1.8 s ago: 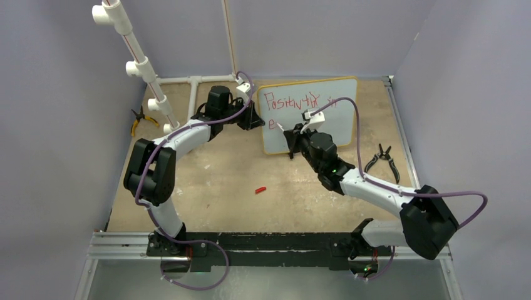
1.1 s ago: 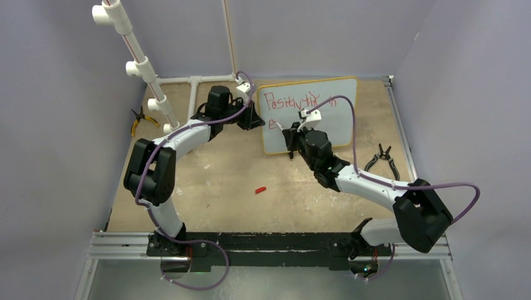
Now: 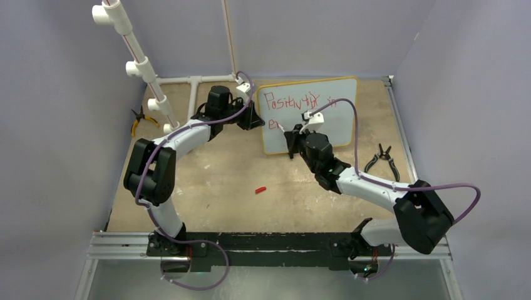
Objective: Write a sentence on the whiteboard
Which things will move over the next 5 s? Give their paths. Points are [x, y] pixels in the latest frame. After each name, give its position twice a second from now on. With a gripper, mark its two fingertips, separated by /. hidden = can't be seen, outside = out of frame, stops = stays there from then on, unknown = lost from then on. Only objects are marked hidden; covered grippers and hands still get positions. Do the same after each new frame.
white marker with red tip: [285, 133] [287, 128] [289, 130] [292, 131] [291, 129] [289, 129] [287, 136] [293, 136] [294, 131] stops
robot's right gripper: [287, 131]/[288, 131] [289, 128]/[290, 127] [291, 129]/[291, 129] [291, 132]/[291, 132] [294, 129]/[295, 129] [290, 127]/[291, 127] [289, 135]/[290, 135] [295, 135]/[296, 135] [295, 130]/[296, 130] stops

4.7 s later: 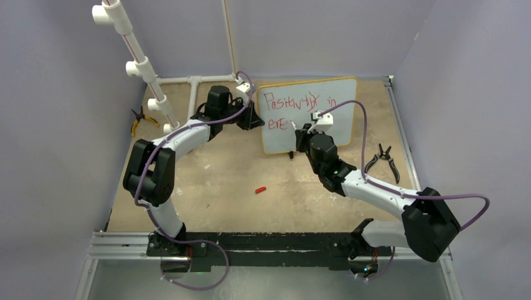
white marker with red tip: [296, 130] [296, 134] [296, 134] [297, 132] [300, 130] [300, 129] [301, 131] [304, 130] [306, 130] [303, 136] [301, 141]
robot's right gripper: [298, 129]/[299, 129] [298, 133]/[299, 133] [298, 134]/[298, 134] [299, 131]/[300, 131] [302, 130]/[303, 130] [303, 128]/[304, 128] [304, 132]/[305, 132] [307, 129]/[307, 129] [308, 128]/[309, 128] [305, 136]/[305, 136] [301, 140]/[302, 140]

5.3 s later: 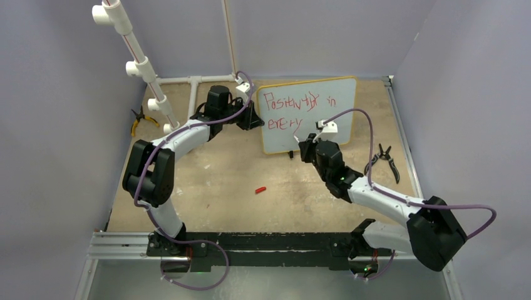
white marker with red tip: [300, 143] [323, 131] [319, 130] [318, 128] [317, 130] [319, 124] [320, 118] [320, 128] stops
robot's right gripper: [301, 142]/[302, 142] [323, 131]/[324, 131] [320, 128]/[321, 128] [318, 126]/[319, 126] [319, 129]/[320, 129] [321, 119]/[322, 119] [322, 115]/[322, 115] [322, 126]/[323, 126] [327, 124]/[327, 124] [325, 121]/[326, 121] [323, 125]/[324, 125]

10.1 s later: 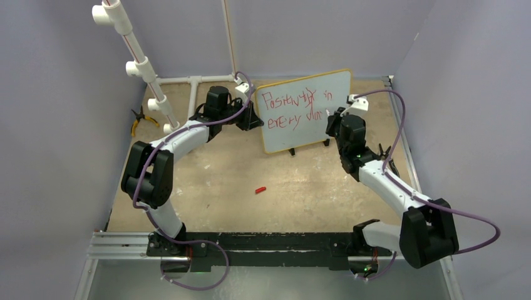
white marker with red tip: [329, 117] [328, 121] [324, 128] [324, 128] [327, 128] [327, 126] [328, 120] [308, 121] [280, 152] [275, 163] [273, 166]
robot's left gripper: [262, 122]/[263, 123] [262, 122]/[263, 123] [262, 122]/[263, 123] [262, 122]/[263, 122] [262, 122]/[263, 122] [262, 122]/[263, 122] [256, 115]/[263, 120] [236, 107]/[251, 118] [266, 148]/[273, 165] [267, 160]/[272, 176] [272, 171]/[273, 175]
robot's right gripper: [331, 116]/[332, 116] [330, 121]/[330, 121] [325, 127]/[326, 127] [327, 128]/[328, 128] [330, 126]/[330, 126] [328, 125]/[329, 125] [334, 118]/[335, 118] [308, 116]/[309, 116] [276, 156]/[277, 156] [275, 160]/[275, 160] [273, 164]/[274, 164]

